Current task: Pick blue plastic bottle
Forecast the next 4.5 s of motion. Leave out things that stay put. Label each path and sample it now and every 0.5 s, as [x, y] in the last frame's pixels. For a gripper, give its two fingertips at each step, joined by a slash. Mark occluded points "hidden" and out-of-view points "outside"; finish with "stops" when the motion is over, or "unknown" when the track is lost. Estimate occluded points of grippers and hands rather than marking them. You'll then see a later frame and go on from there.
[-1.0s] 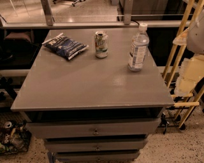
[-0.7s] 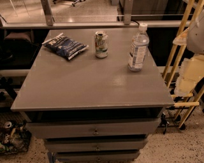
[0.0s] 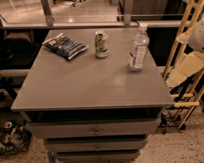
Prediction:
clear plastic water bottle: [138, 50] [138, 50] [138, 50] [138, 50] [138, 50] [138, 50] [137, 50] [137, 48] [139, 39] [139, 33]
robot gripper: [169, 85]/[177, 39] [160, 75]/[171, 37] [150, 64]/[166, 35] [143, 61]/[159, 35] [137, 60]/[152, 36] [133, 59]/[146, 35] [129, 56]/[138, 38] [128, 50]/[134, 37] [130, 41]/[135, 29] [130, 37]/[136, 24]

